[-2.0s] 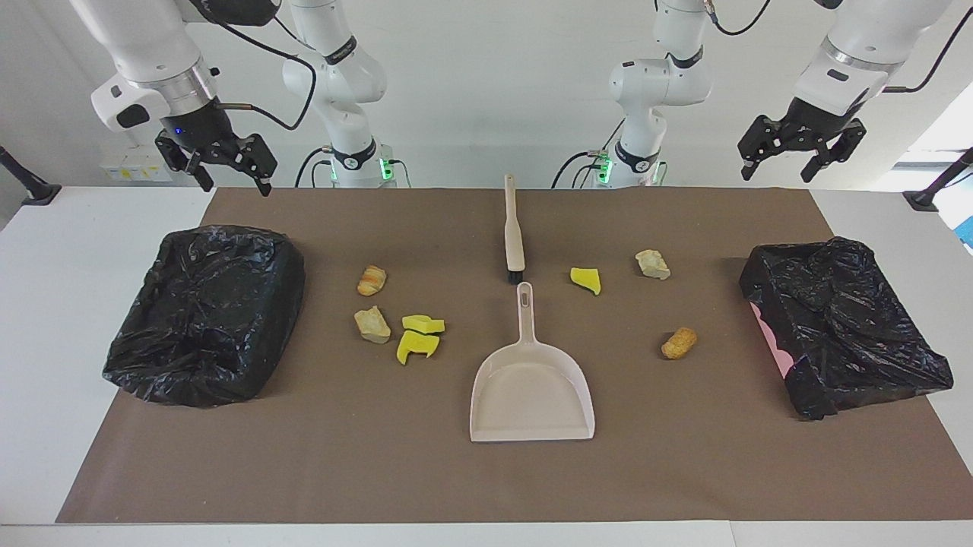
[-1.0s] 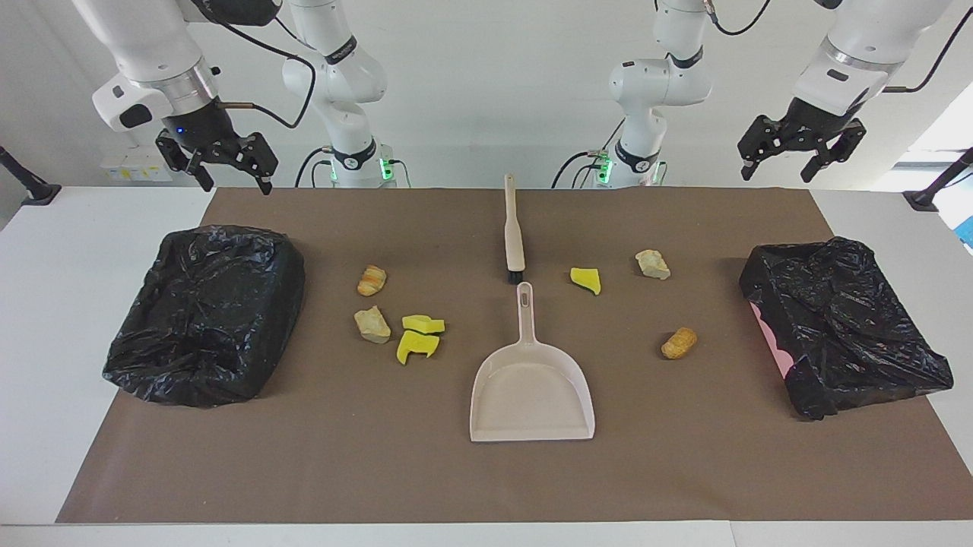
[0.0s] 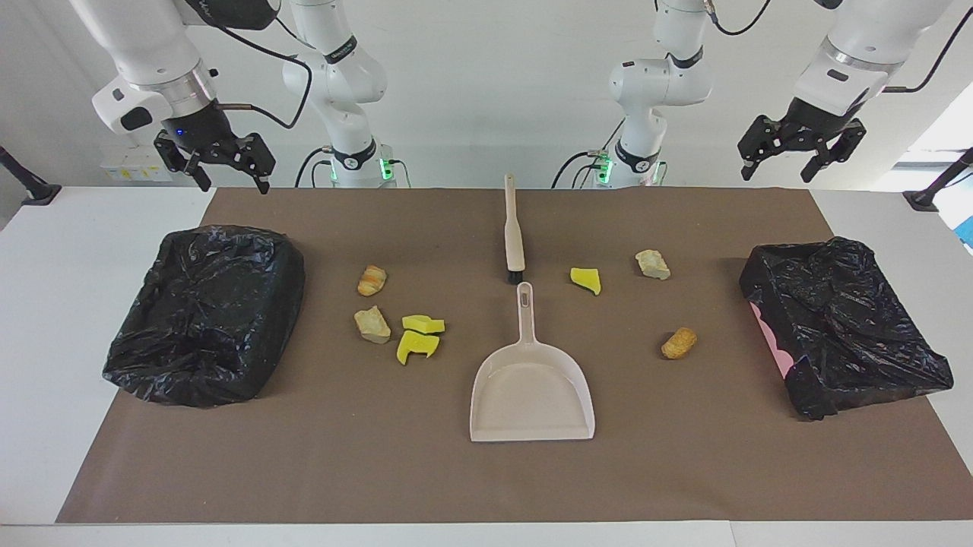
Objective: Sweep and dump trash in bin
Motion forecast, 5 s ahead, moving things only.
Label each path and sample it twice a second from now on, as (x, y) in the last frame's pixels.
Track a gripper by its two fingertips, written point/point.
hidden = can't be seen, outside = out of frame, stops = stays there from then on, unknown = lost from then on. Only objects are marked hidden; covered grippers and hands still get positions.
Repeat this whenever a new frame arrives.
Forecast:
beige dustpan: (531, 383) (531, 383) (531, 383) (531, 383) (531, 383) (531, 383) (531, 383) (532, 385) (523, 391) (505, 373) (497, 329)
beige hand brush with black bristles: (514, 232) (514, 232) (514, 232) (514, 232) hidden hidden hidden hidden hidden (579, 235) (642, 241)
robot's left gripper: (749, 176)/(805, 177) (723, 173)/(779, 176) (658, 159)/(708, 166) (574, 173)/(618, 178) (521, 184)/(560, 187) (495, 195)/(530, 198) (495, 201)/(526, 204) (502, 203)/(518, 204) (515, 201)/(524, 202) (565, 200)/(575, 199) (616, 205)/(626, 201)
robot's right gripper: (209, 188)/(263, 190) (235, 200)/(290, 199) (304, 236)/(358, 229) (399, 286)/(449, 278) (469, 312)/(514, 308) (496, 323)/(538, 320) (510, 325)/(533, 323) (515, 325)/(529, 324) (492, 335)/(507, 331) (467, 310)/(481, 303) (441, 287)/(452, 277)

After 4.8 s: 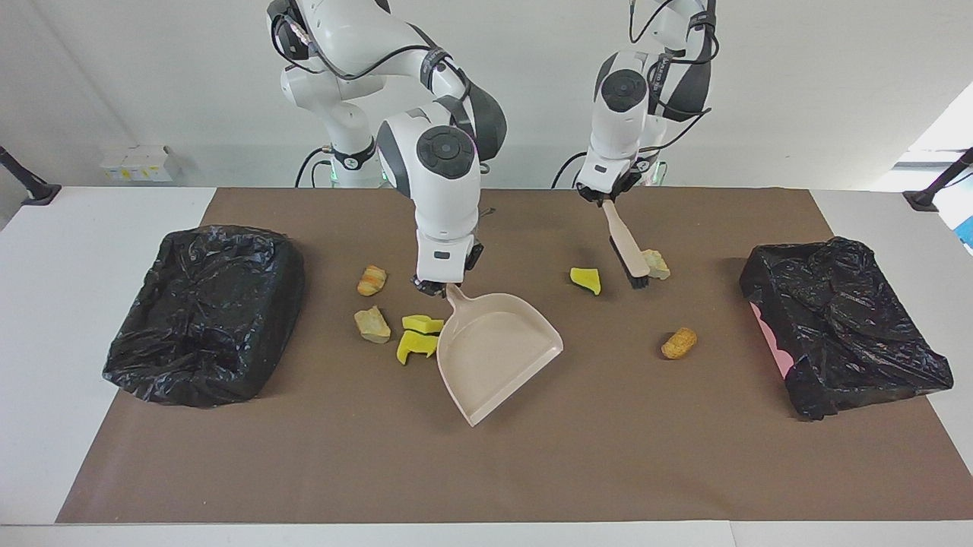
beige dustpan: (493, 348) (504, 305) (493, 276) (494, 278) (502, 281) (504, 281) (505, 281) (505, 281) (506, 282) (510, 288) (514, 292)
beige hand brush with black bristles: (623, 242) (665, 240) (666, 240) (647, 251) (620, 256) (596, 255) (561, 247) (580, 261) (621, 284) (673, 307) (699, 322)
yellow sponge wedge: (585, 280) (585, 280) (585, 280) (585, 280) (573, 277) (556, 274) (523, 266) (510, 264) (507, 265) (515, 269) (520, 272)
pale bread chunk with ridged crust: (652, 264) (652, 264) (652, 264) (633, 275) (602, 279) (578, 277) (539, 272) (523, 271) (521, 273) (528, 278) (534, 281)
robot's left gripper: (600, 205)/(610, 201) (633, 205)/(642, 200) (637, 201)/(646, 197) (628, 213)/(638, 211) (609, 219)/(619, 219) (592, 218)/(602, 220) (558, 208)/(567, 210) (546, 211)/(556, 214) (614, 240)/(625, 241) (706, 269)/(718, 270) (694, 274)/(706, 275)
robot's right gripper: (442, 294)/(455, 285) (452, 273)/(460, 261) (446, 262)/(448, 250) (448, 270)/(449, 258) (455, 275)/(455, 264) (458, 275)/(458, 264) (459, 275)/(459, 264) (458, 276)/(458, 264) (458, 278)/(458, 266) (465, 283)/(466, 272) (467, 284)/(468, 272)

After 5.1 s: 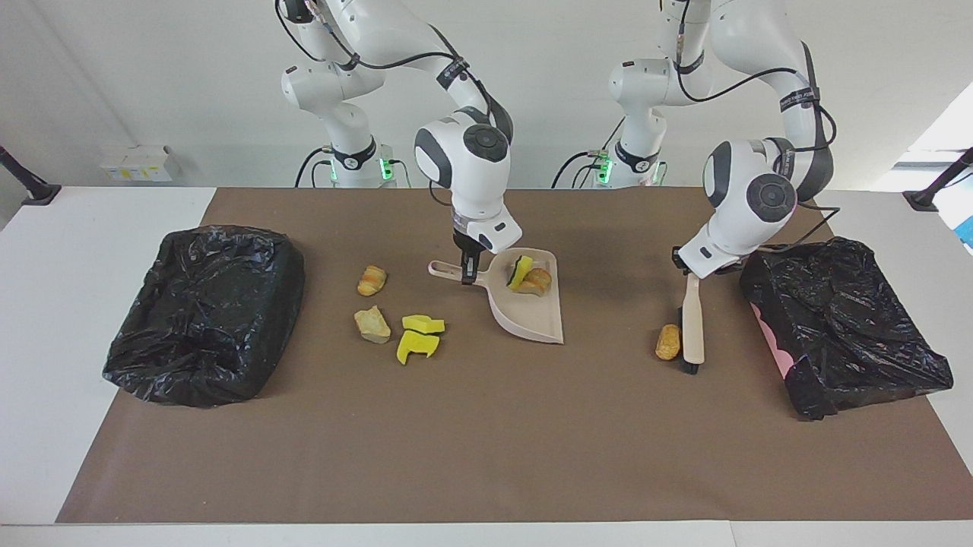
beige dustpan: (514, 292) (514, 292) (514, 292) (514, 294) (510, 299) (508, 301) (502, 292) (494, 288) (492, 287) (499, 294) (504, 303)
beige hand brush with black bristles: (692, 321) (635, 305) (581, 291) (571, 288) (578, 285) (585, 286) (596, 296) (593, 301) (576, 297) (555, 286) (550, 281)
yellow sponge wedge: (520, 272) (520, 272) (520, 272) (520, 273) (516, 276) (515, 277) (505, 268) (493, 264) (492, 264) (496, 271) (498, 280)
pale bread chunk with ridged crust: (534, 281) (534, 281) (534, 281) (532, 283) (530, 288) (530, 290) (522, 281) (511, 277) (509, 277) (512, 280) (515, 285)
golden-brown oval nugget: (669, 342) (612, 324) (557, 308) (547, 307) (558, 320) (565, 331) (564, 331) (564, 330) (552, 326) (528, 314) (510, 306)
robot's left gripper: (686, 272)/(698, 274) (634, 258)/(644, 261) (579, 248)/(590, 250) (559, 243)/(569, 245) (571, 242)/(582, 242) (572, 244)/(582, 244) (583, 254)/(593, 254) (587, 259)/(598, 261) (577, 256)/(588, 258) (549, 242)/(559, 245) (547, 238)/(557, 240)
robot's right gripper: (467, 284)/(468, 272) (468, 284)/(468, 272) (468, 284)/(468, 272) (467, 284)/(468, 273) (457, 289)/(459, 277) (455, 289)/(458, 277) (452, 285)/(453, 273) (447, 280)/(447, 267) (441, 280)/(443, 268) (446, 280)/(448, 268) (457, 288)/(460, 276)

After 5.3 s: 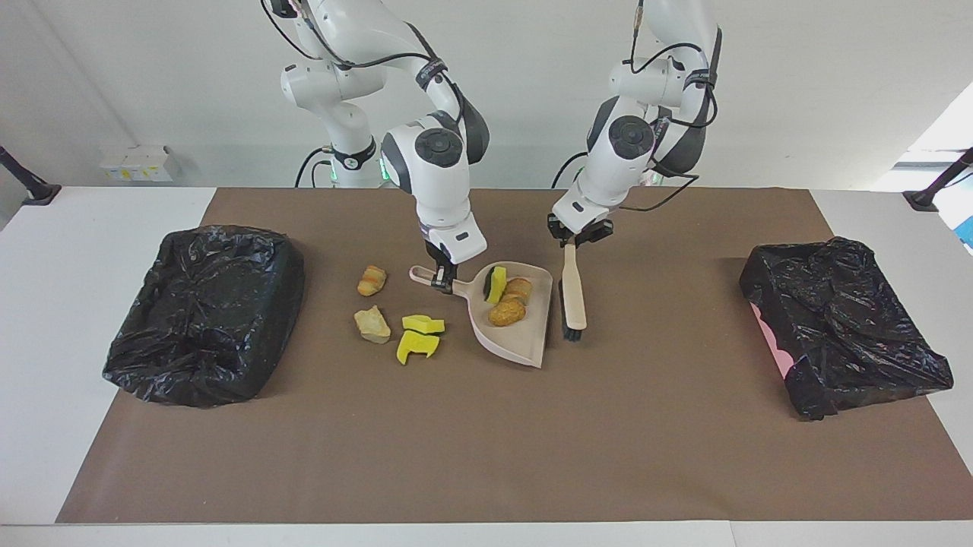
beige dustpan: (502, 308) (477, 302) (416, 286) (334, 270) (263, 269) (207, 268) (167, 258) (157, 246) (142, 242) (124, 235) (164, 249)
beige hand brush with black bristles: (572, 289) (573, 260) (537, 222) (519, 214) stops
yellow sponge wedge: (496, 284) (471, 278) (409, 261) (330, 245) (261, 243) (206, 240) (166, 231) (182, 230) (196, 241) (205, 252) (204, 254)
pale bread chunk with ridged crust: (515, 290) (493, 284) (436, 265) (359, 249) (292, 249) (241, 250) (205, 243) (210, 240) (223, 254) stops
golden-brown oval nugget: (508, 311) (484, 307) (425, 292) (345, 276) (272, 275) (220, 274) (192, 267) (198, 267) (216, 286) stops
robot's left gripper: (563, 245)/(573, 246) (560, 221)/(571, 220) (522, 189)/(532, 188) (505, 183)/(514, 182) (496, 186)/(517, 184) (497, 204)/(534, 207) (558, 240)/(601, 245) (670, 232)/(722, 239) (746, 191)/(804, 197) (753, 180)/(811, 184) (752, 178)/(810, 182)
robot's right gripper: (448, 293)/(452, 281) (423, 289)/(427, 277) (355, 279)/(358, 265) (260, 264)/(264, 250) (193, 258)/(200, 244) (132, 250)/(140, 237) (88, 236)/(95, 222) (84, 222)/(90, 208) (68, 214)/(75, 200) (45, 197)/(54, 184) (86, 214)/(96, 202)

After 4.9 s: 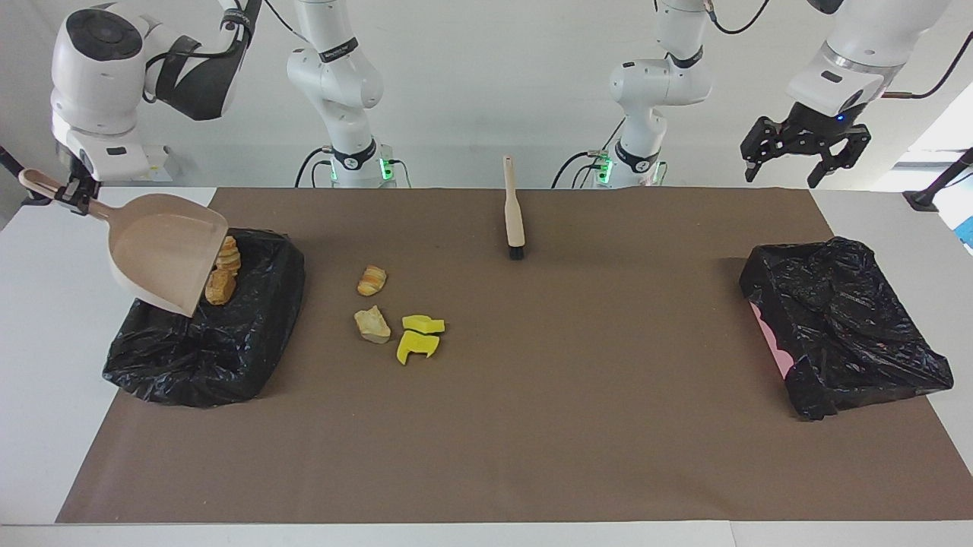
beige dustpan: (154, 246) (230, 265) (308, 281) (384, 298) (437, 316) (484, 331) (523, 348) stops
robot's left gripper: (752, 178)/(810, 182) (755, 177)/(813, 181) (755, 176)/(814, 181) (756, 176)/(814, 180) (757, 176)/(815, 180) (757, 176)/(815, 180) (757, 176)/(815, 180) (757, 176)/(815, 180) (757, 176)/(815, 180) (734, 185)/(792, 192) (630, 232)/(682, 239)
robot's right gripper: (77, 211)/(86, 198) (155, 238)/(163, 226) (245, 253)/(253, 241) (328, 258)/(338, 247) (388, 267)/(402, 260) (463, 274)/(477, 271) (515, 291)/(529, 289) (491, 285)/(533, 283) (483, 231)/(526, 229) (490, 193)/(530, 193) (492, 182)/(530, 181)

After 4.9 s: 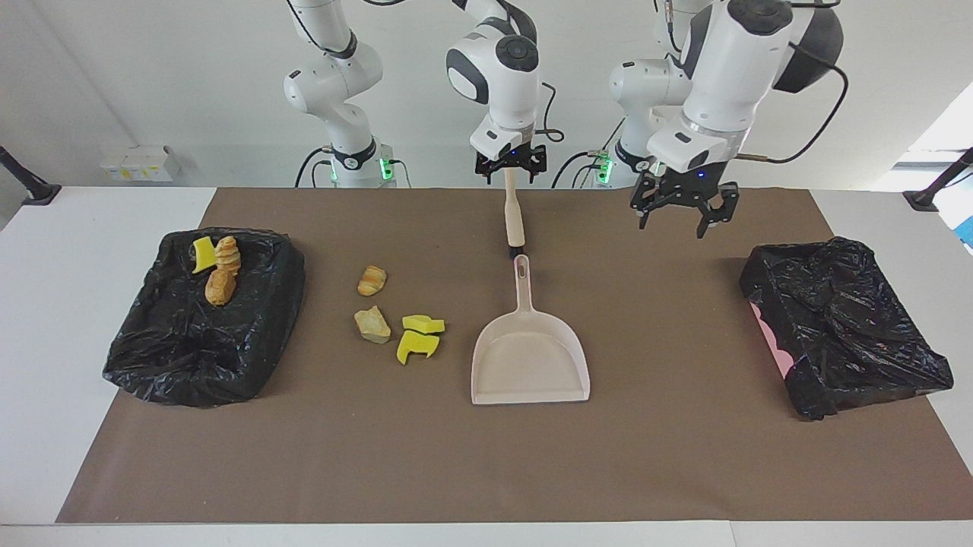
beige dustpan: (528, 351) (528, 351) (528, 351) (528, 351) (528, 351) (532, 354) (533, 336) (524, 321) (518, 314) stops
beige hand brush with black bristles: (514, 213) (514, 213) (514, 213) (514, 213) (507, 213) (464, 220) (403, 247) (348, 263) (353, 267) (367, 280) (380, 299)
small striped croissant piece: (371, 281) (371, 281) (371, 281) (371, 281) (371, 281) (371, 281) (371, 281) (371, 281) (374, 284) (383, 291) (396, 306)
pale bread chunk: (372, 324) (372, 324) (372, 324) (372, 324) (372, 324) (372, 324) (372, 324) (372, 324) (374, 325) (380, 327) (399, 337)
robot's left gripper: (643, 227)/(696, 235) (553, 264)/(599, 270) (510, 279)/(551, 282) (506, 282)/(544, 284) (522, 289)/(536, 290) (549, 289)/(563, 293) (579, 280)/(590, 289) (580, 283)/(585, 294) stops
robot's right gripper: (491, 182)/(529, 181) (497, 181)/(531, 179) (493, 184)/(522, 182) (502, 186)/(511, 185) (499, 184)/(508, 184) (467, 182)/(478, 183) (413, 207)/(423, 210) (362, 218)/(371, 222) (368, 225)/(378, 228) (380, 238)/(390, 241) (388, 256)/(398, 258)

